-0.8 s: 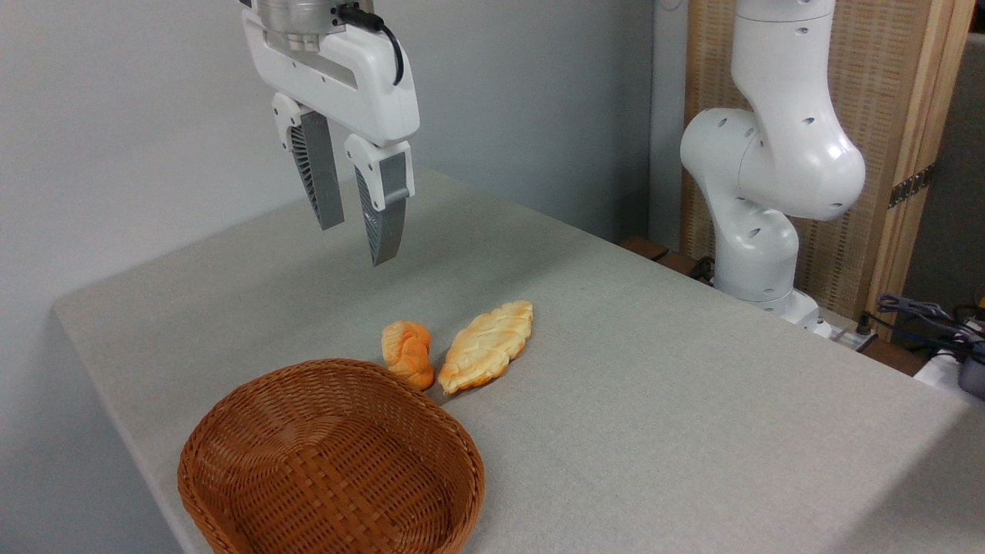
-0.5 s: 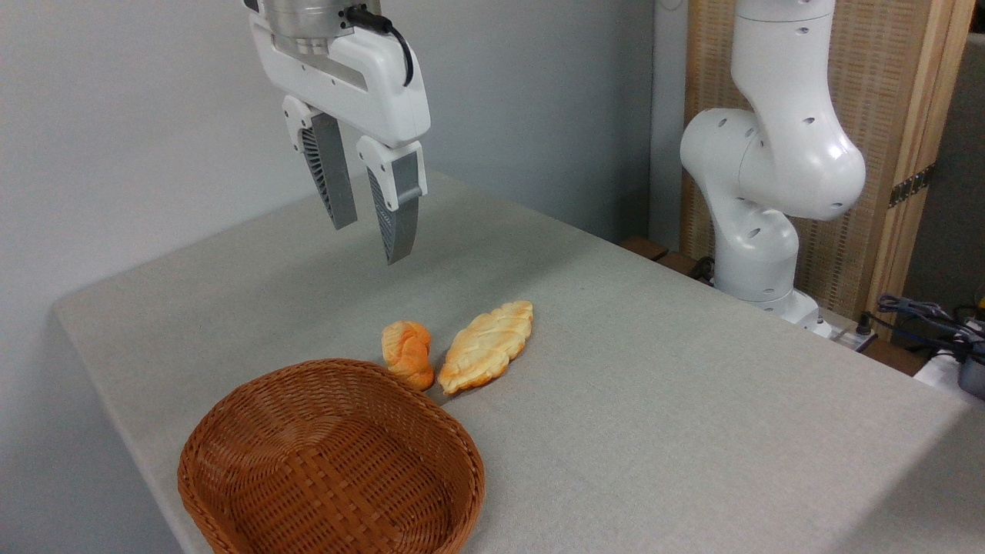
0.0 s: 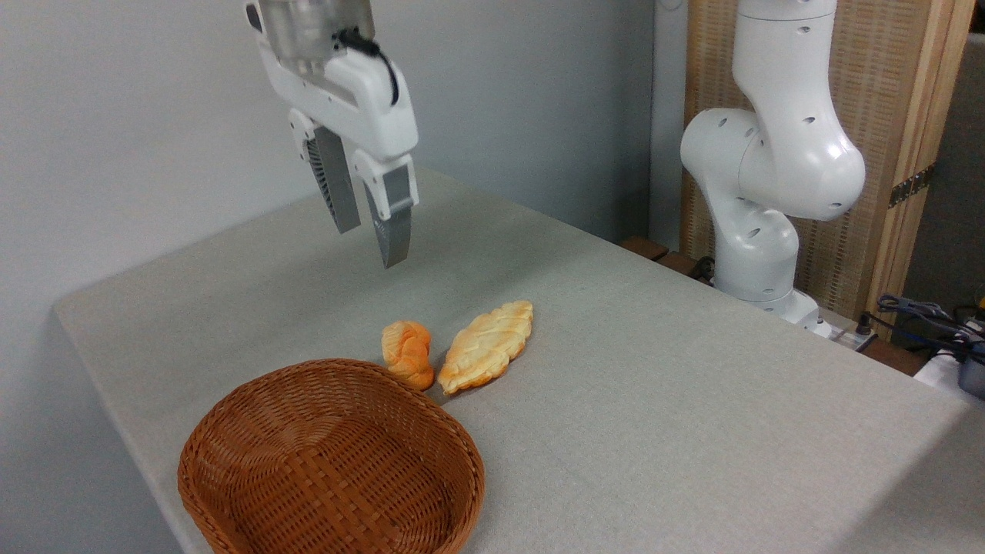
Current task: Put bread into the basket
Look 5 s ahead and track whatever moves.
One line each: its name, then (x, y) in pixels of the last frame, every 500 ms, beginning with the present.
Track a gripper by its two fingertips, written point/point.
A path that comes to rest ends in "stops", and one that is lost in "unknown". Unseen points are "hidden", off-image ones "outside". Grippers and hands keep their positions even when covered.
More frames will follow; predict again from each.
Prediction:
small orange knotted bread roll: (408, 356) (408, 356) (411, 360) (409, 359) (408, 356) (382, 330) (349, 335) (316, 361) (319, 403) (326, 438) (325, 449)
robot gripper: (349, 229)/(396, 265) (374, 306)/(413, 342) (383, 336)/(422, 369) (392, 342)/(413, 360) (391, 339)/(411, 357) (365, 310)/(385, 328) (331, 315)/(352, 334) (298, 341)/(322, 361) (278, 333)/(319, 363) (291, 290)/(344, 326) (319, 242)/(371, 275)

